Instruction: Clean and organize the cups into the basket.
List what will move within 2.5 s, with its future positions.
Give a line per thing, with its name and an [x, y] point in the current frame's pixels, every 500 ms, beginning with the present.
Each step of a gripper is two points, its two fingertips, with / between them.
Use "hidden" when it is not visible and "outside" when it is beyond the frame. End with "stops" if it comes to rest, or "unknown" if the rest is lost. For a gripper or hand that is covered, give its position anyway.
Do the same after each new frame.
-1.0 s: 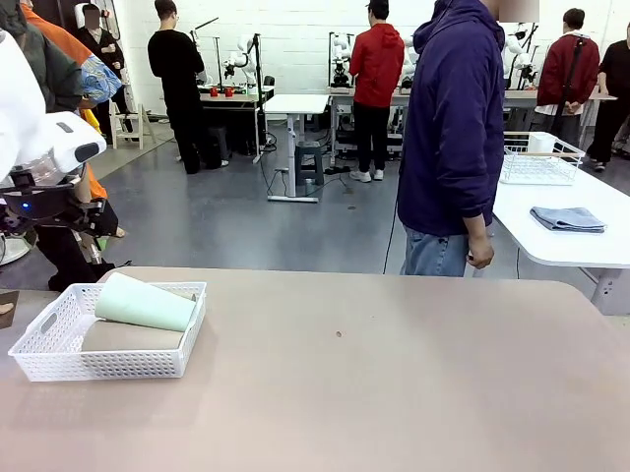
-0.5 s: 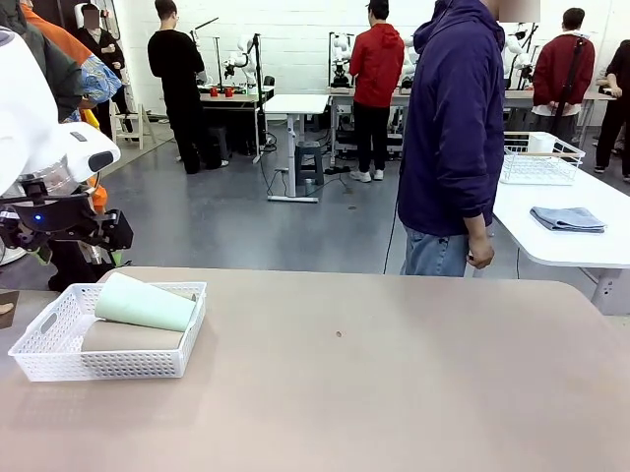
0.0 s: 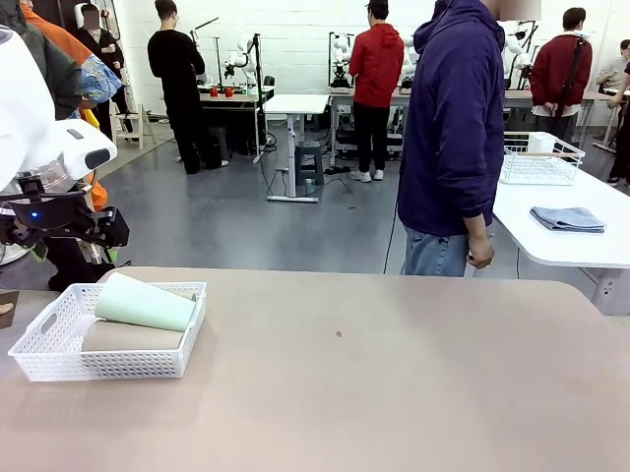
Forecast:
robot's left gripper: [110, 256]/[47, 255] [64, 232]/[10, 260] outside outside outside outside

